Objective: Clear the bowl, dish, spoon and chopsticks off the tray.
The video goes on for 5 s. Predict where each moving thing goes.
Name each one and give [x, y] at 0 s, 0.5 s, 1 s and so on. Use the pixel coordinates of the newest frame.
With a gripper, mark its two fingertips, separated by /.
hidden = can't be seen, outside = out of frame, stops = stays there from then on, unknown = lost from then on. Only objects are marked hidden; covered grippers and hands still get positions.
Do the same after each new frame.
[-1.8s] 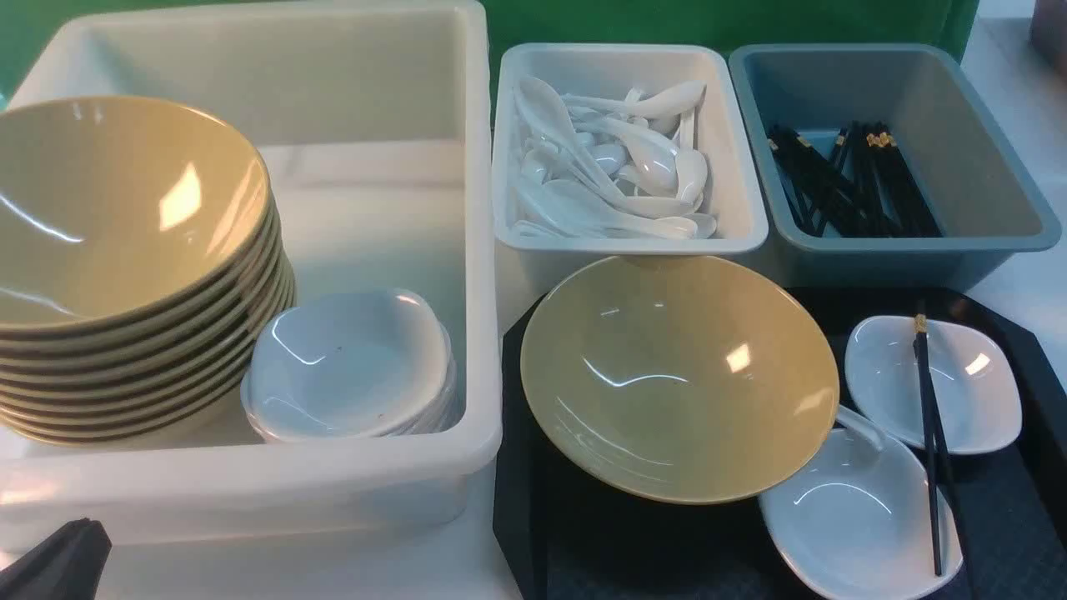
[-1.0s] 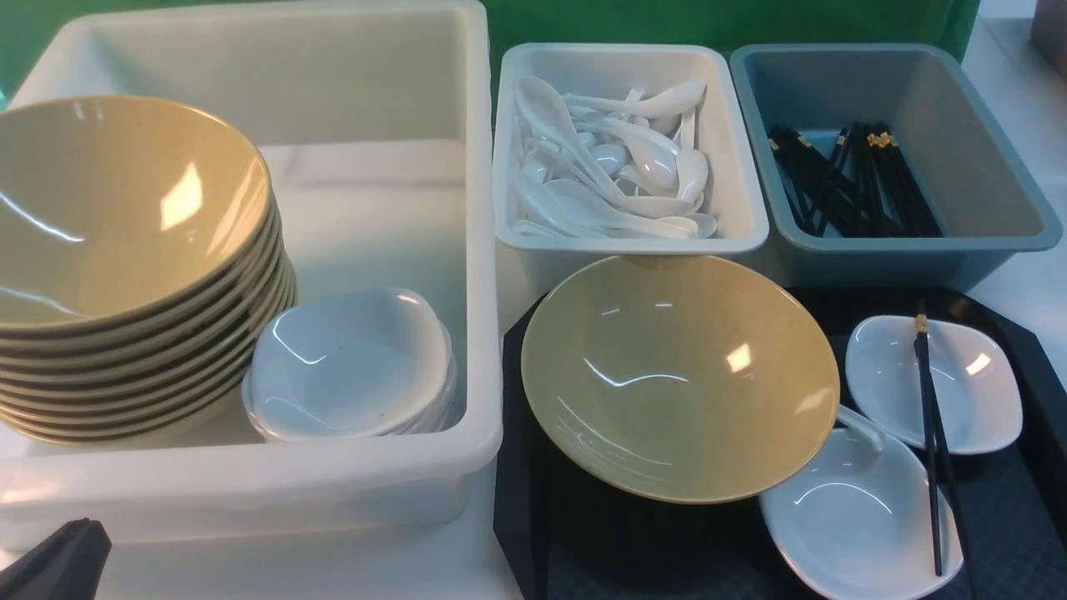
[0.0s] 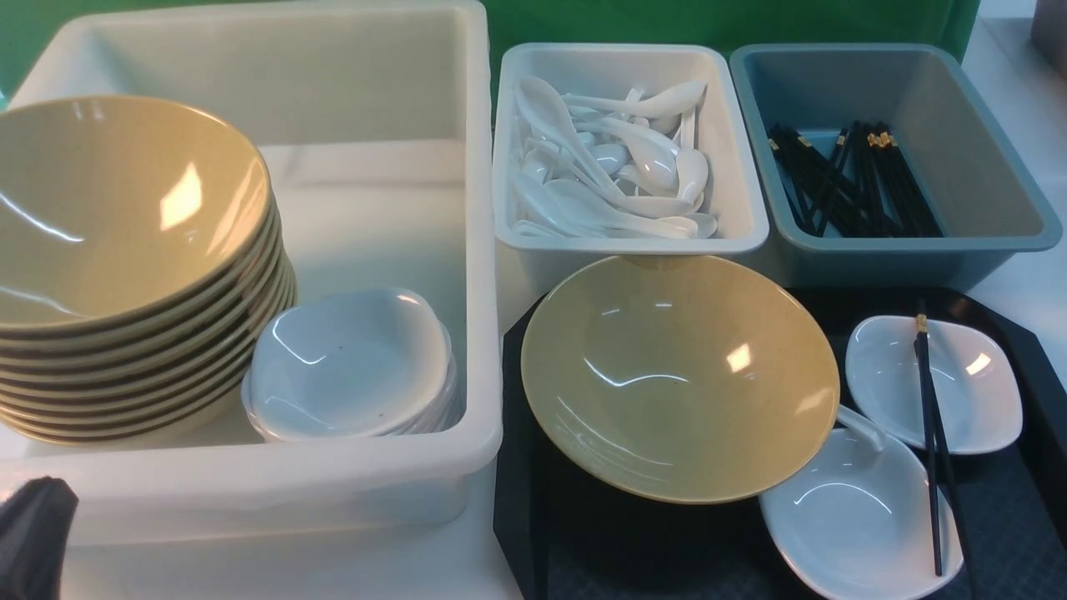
black chopstick: [945, 450] [945, 450] [945, 450] [945, 450] [945, 450] [945, 450] [931, 447] [930, 434] [925, 430] [909, 437] [912, 432]
small white dish: [860, 515] [860, 515] [860, 515] [860, 515] [860, 515] [860, 515] [860, 506] [857, 487] [858, 487] [862, 502] [863, 504]
robot's left gripper: [60, 498]/[62, 498] outside outside outside [115, 190]/[116, 189] [259, 252]/[260, 252] [272, 383]/[273, 383] [264, 370]/[266, 371] [258, 410]/[259, 410] stops
robot's right gripper: outside outside outside outside outside [958, 478]/[1017, 474] [907, 481]/[957, 481] [922, 463]/[936, 463] [935, 451]/[946, 451] [919, 463]/[949, 462] [926, 455]/[937, 454]

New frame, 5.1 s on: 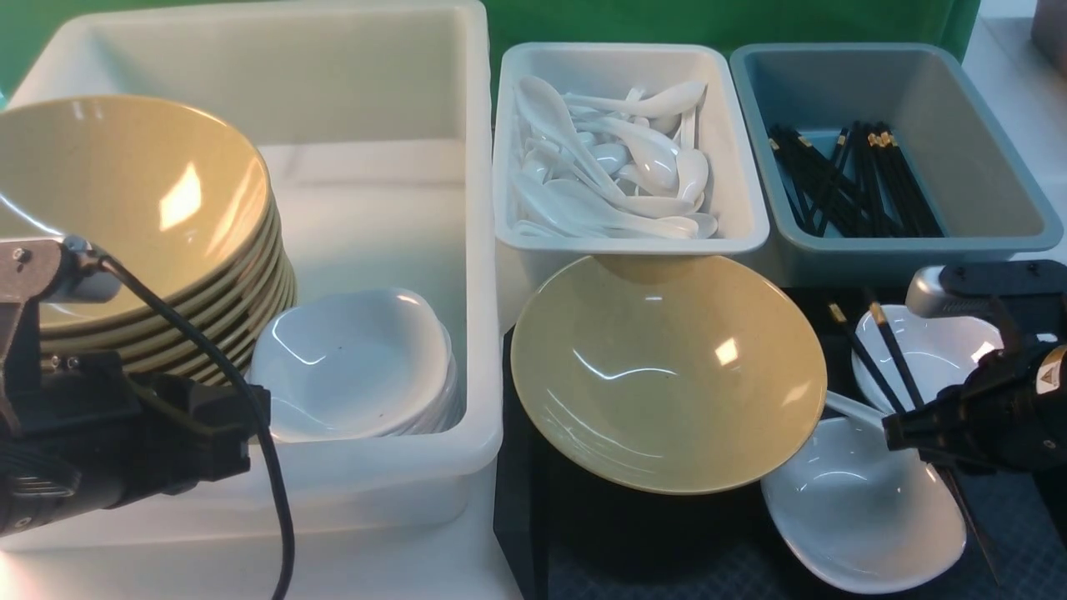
black chopstick: [934, 435] [977, 330] [940, 20] [919, 47] [899, 75] [882, 97] stops
black chopstick: [912, 432] [930, 418] [930, 418] [935, 417] [940, 415] [953, 385] [990, 276] [987, 290] [985, 304] [985, 214] [941, 139]
robot's right gripper: [929, 446]/[940, 445] [971, 348]/[982, 347] [920, 7]/[934, 5] [913, 160]/[966, 148] [930, 386]/[971, 373] [914, 416]/[925, 413] [977, 244]/[985, 242] [946, 212]/[953, 209] [966, 326]/[973, 323] [1003, 315]/[1011, 311] [896, 151]/[917, 143]

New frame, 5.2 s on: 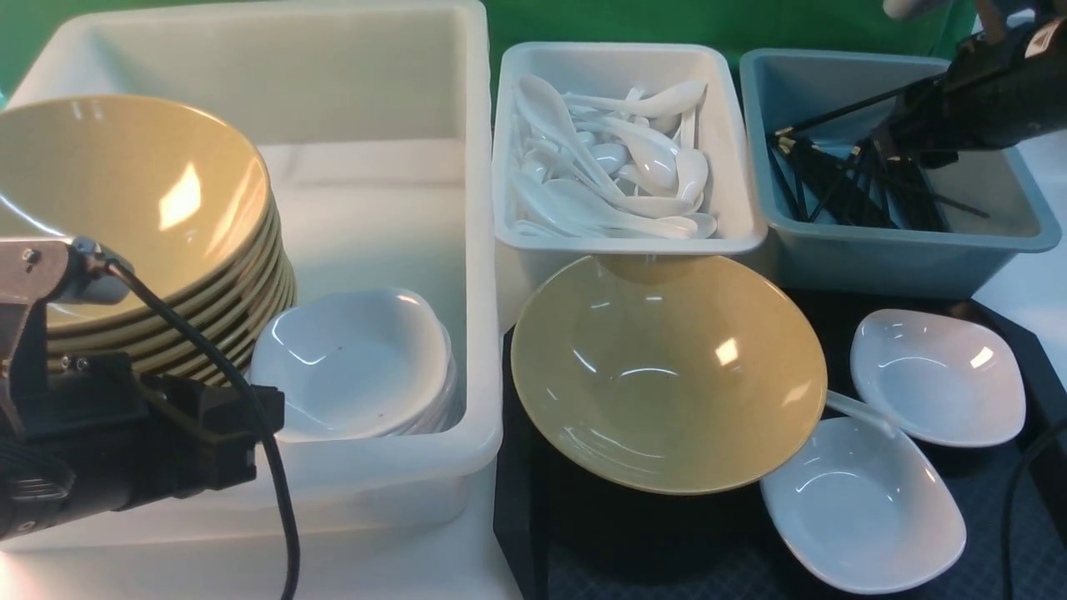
white soup spoon: [829, 398] [829, 398] [829, 398] [829, 398] [829, 398] [829, 398] [829, 398] [825, 399] [824, 395] [857, 368] [871, 184]
robot's left gripper: [276, 406]/[277, 406] [275, 406]/[276, 406] [277, 409]/[278, 409] [275, 407]/[277, 408] [275, 406]/[276, 406] [272, 402]/[273, 403] [276, 395]/[277, 395] [296, 407]/[297, 408] [300, 414]/[301, 415] [300, 414]/[301, 415] [294, 403]/[296, 403]
robot's right gripper: [883, 141]/[930, 125] [909, 280]/[913, 278] [902, 285]/[905, 284] [979, 209]/[984, 207] [1043, 227]/[1049, 226] [1012, 189]/[1018, 188] [1020, 312]/[1034, 307] [855, 410]/[890, 380] [850, 425]/[863, 411] [928, 407]/[941, 390] [945, 173]/[965, 155]

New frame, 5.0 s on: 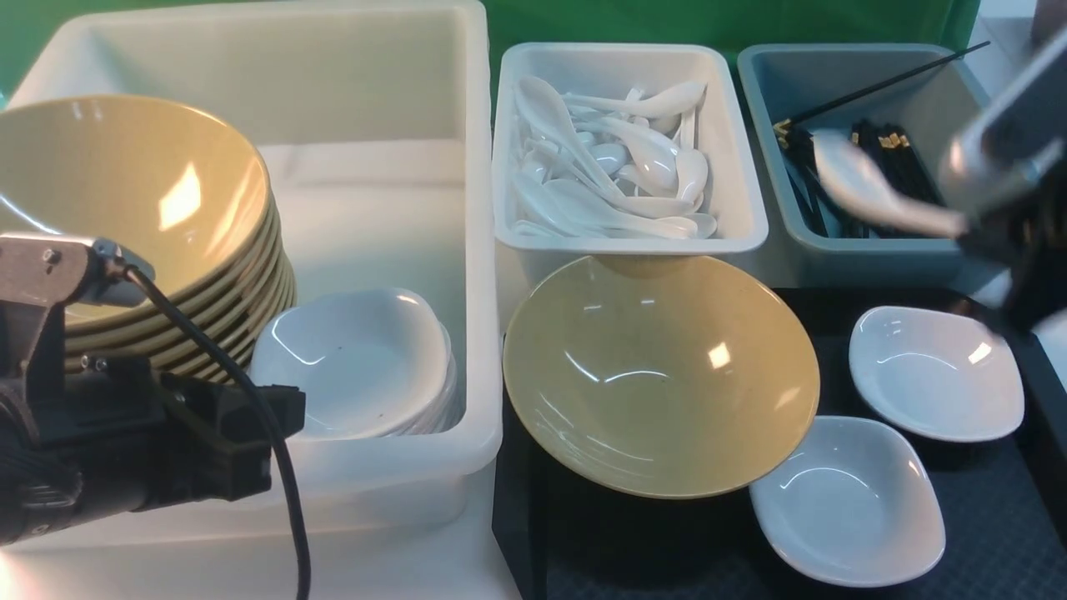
white soup spoon: [884, 193] [694, 54] [669, 165] [667, 182] [667, 182] [667, 182] hidden [667, 182] [667, 182] [667, 182] hidden
large tan bowl: [662, 373] [662, 373] [662, 373] [662, 373] [662, 374] [663, 380] [679, 421] [685, 435] [703, 445] [727, 425] [753, 336]
small white dish: [847, 502] [847, 502] [847, 502] [847, 502] [847, 502] [848, 502] [873, 511] [882, 515] [899, 519] [920, 524] [937, 525]
robot's left gripper: [295, 405]/[296, 405] [292, 396]/[293, 396] [310, 433]/[311, 433] [360, 223]/[361, 224] [661, 415]/[662, 416] [703, 428]/[704, 429] [826, 480]/[827, 481] [613, 321]/[643, 350] [564, 342]/[606, 374] [630, 375]/[635, 379] [639, 229]/[641, 230]
robot's right gripper: [959, 215]/[979, 197] [723, 76]/[742, 64] [814, 104]/[841, 85] [1016, 382]/[1020, 379] outside outside stops

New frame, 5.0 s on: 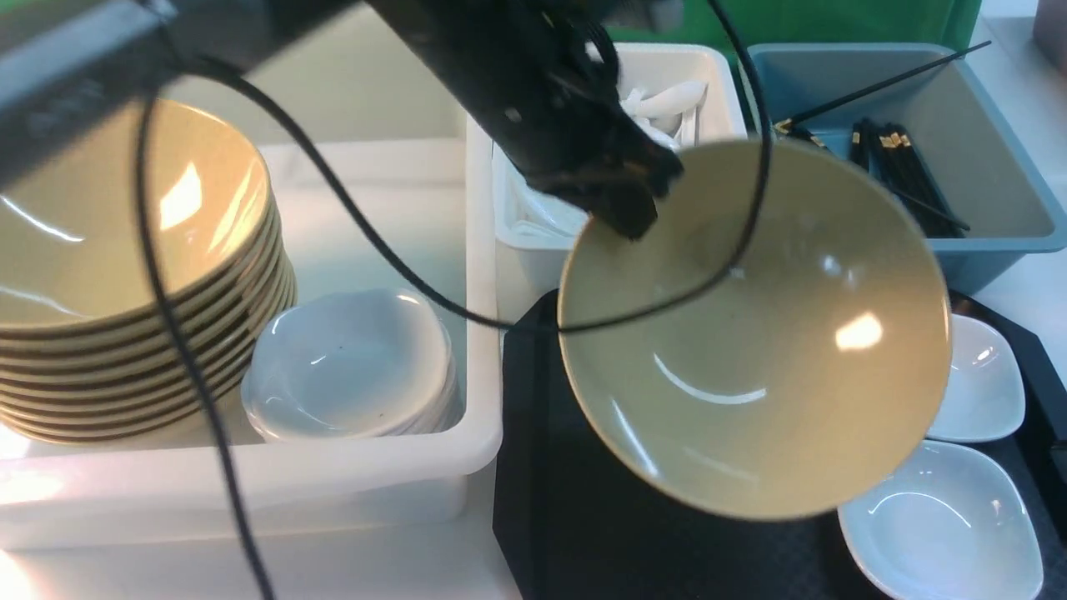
large tan bowl: [755, 330] [472, 141] [200, 177] [93, 198] stops
small white dish: [939, 525] [939, 525] [939, 525] [939, 525] [939, 525] [921, 486] [891, 422] [861, 358] [522, 232] [347, 358] [342, 362]
robot's left gripper: [634, 214]/[636, 215] outside outside outside outside [6, 110]/[6, 110] [11, 303]/[12, 303] outside outside outside [3, 307]/[4, 307]
robot's right gripper: outside outside [1065, 454]/outside [1061, 449]/outside outside [1034, 498]/outside [1000, 536]/[1025, 537] [979, 387]/[988, 386] [613, 203]/[621, 202] [426, 272]/[459, 268] [728, 231]/[747, 219]

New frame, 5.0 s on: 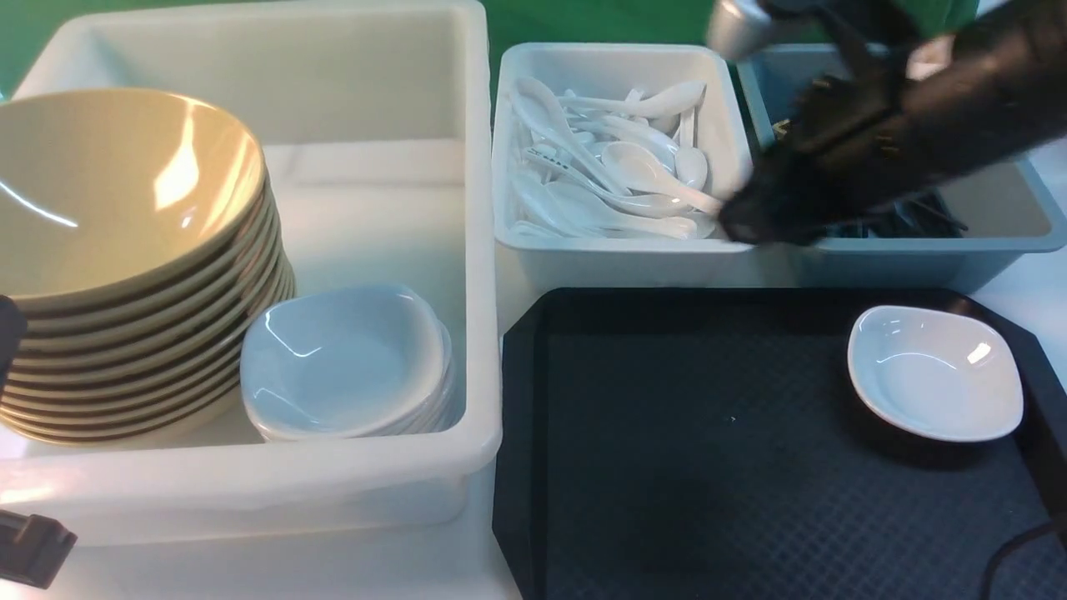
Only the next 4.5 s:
small white dish: [937, 373] [937, 373] [862, 415] [861, 416] [851, 390] [752, 275] [372, 258] [343, 352] stops
robot's left gripper: [3, 307]/[4, 307] outside outside outside outside outside [6, 309]/[7, 309] [68, 360]/[69, 360] [98, 390]/[99, 390] [100, 392]/[100, 392]
robot's right gripper: [728, 231]/[747, 219] [912, 392]/[916, 391] [836, 392]/[846, 389] [907, 405]/[961, 396] [927, 368]/[939, 366] [837, 181]/[845, 180] [441, 205]/[454, 200] [530, 174]/[558, 157] [1036, 181]/[1042, 177] [1023, 352]/[1030, 348]

